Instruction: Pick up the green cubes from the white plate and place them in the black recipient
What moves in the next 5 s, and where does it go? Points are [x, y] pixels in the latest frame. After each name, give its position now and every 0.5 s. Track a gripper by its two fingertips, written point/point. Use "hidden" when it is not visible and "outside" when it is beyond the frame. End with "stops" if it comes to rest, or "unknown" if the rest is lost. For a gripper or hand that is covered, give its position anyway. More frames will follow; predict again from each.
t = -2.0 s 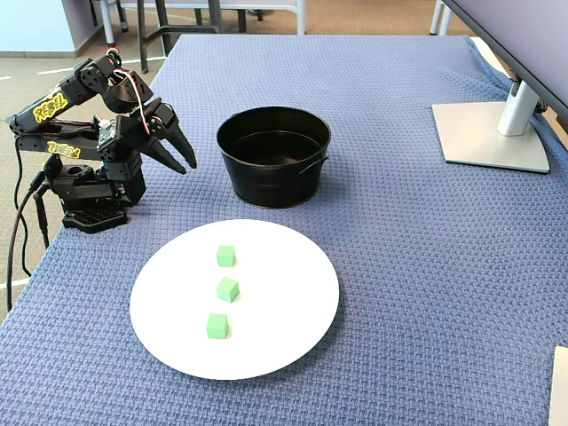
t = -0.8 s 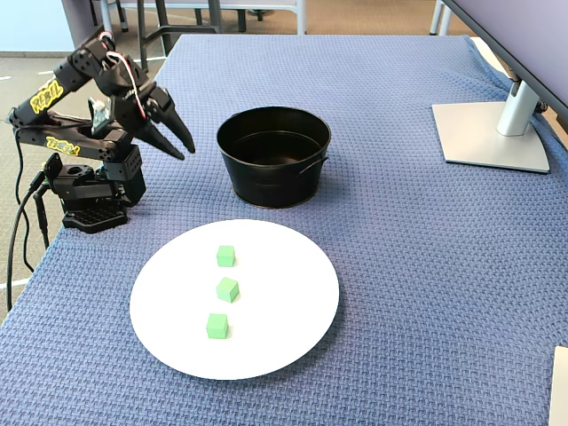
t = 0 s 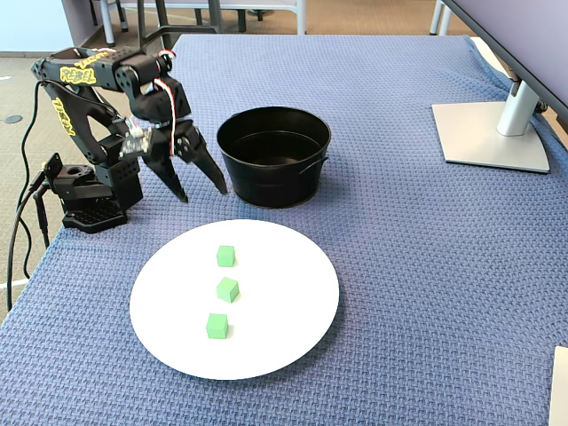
green cube: [225, 256] [225, 256] [225, 256] [225, 256] [225, 256] [218, 212] hidden hidden hidden hidden hidden
gripper: [191, 206]/[216, 202] [200, 243]/[230, 244] [211, 260]/[235, 262] [221, 259]/[240, 260] [223, 258]/[226, 259] [215, 223]/[218, 223] [243, 138]/[246, 136] [266, 142]/[283, 135] [257, 151]/[288, 140] [236, 247]/[271, 247] [210, 277]/[240, 284]

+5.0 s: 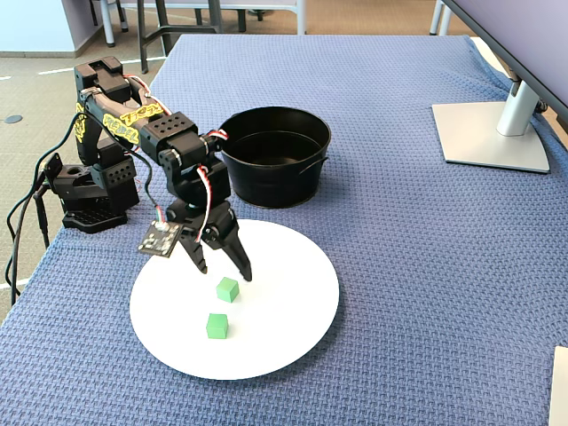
green cube: [227, 289] [227, 289] [223, 287] [217, 272] [212, 213] hidden hidden hidden hidden hidden hidden
gripper: [210, 277]/[240, 284] [210, 295]/[236, 302] [215, 294]/[218, 295] [216, 290]/[219, 291] [216, 196]/[219, 195] [249, 142]/[252, 141] [259, 142]/[272, 135] [248, 127]/[250, 126] [226, 199]/[226, 199] [199, 287]/[208, 288] [204, 309]/[230, 306]

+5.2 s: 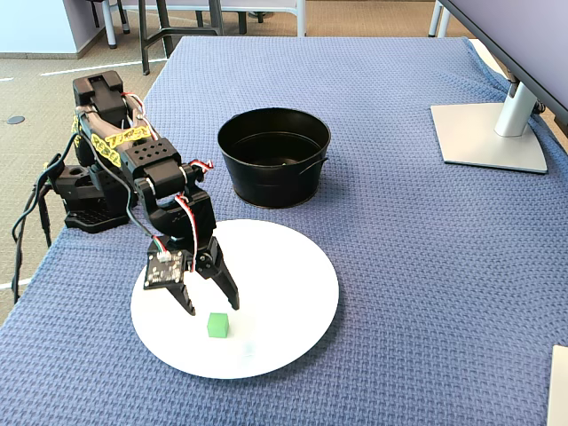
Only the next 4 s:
green cube: [217, 326] [217, 326] [212, 326] [206, 327] [219, 256] [237, 167] hidden hidden hidden
gripper: [198, 319]/[224, 316] [199, 331]/[221, 329] [199, 334]/[221, 332] [203, 337]/[207, 337] [206, 254]/[209, 253] [241, 153]/[244, 152] [247, 134]/[252, 130] [237, 132]/[245, 126] [201, 153]/[201, 153]

